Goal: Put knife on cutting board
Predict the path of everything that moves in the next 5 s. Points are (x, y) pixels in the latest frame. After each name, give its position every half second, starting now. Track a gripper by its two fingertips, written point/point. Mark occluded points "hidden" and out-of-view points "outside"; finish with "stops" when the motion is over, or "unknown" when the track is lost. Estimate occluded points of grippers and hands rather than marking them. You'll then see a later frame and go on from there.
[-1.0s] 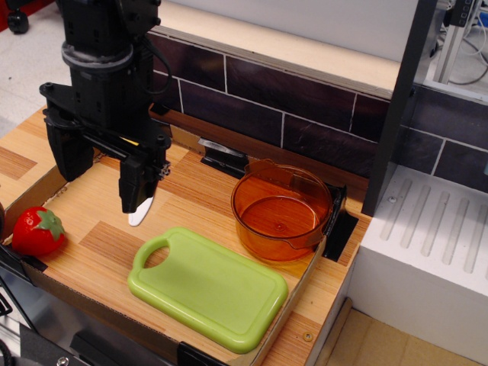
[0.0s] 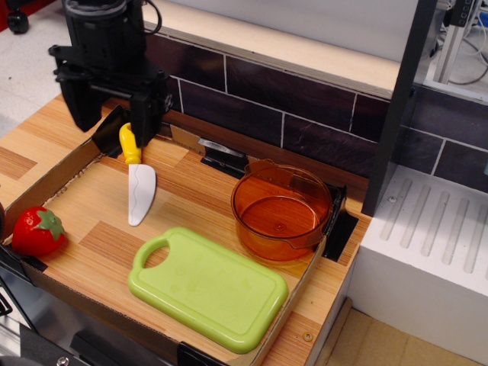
toy knife with yellow handle: (138, 174) (138, 174) (138, 174) (137, 175) (136, 175) (127, 180) (124, 176) (135, 176) (141, 236) (172, 259) (186, 262)
black robot gripper: (88, 127)/(144, 145) (90, 125)/(143, 133) (101, 143)/(149, 145) (107, 150)/(155, 154) (112, 158)/(162, 164) (122, 162)/(151, 165) (118, 158)/(146, 160) (112, 167)/(146, 161) (109, 223)/(146, 213) (138, 247)/(174, 236) (143, 244)/(188, 231)

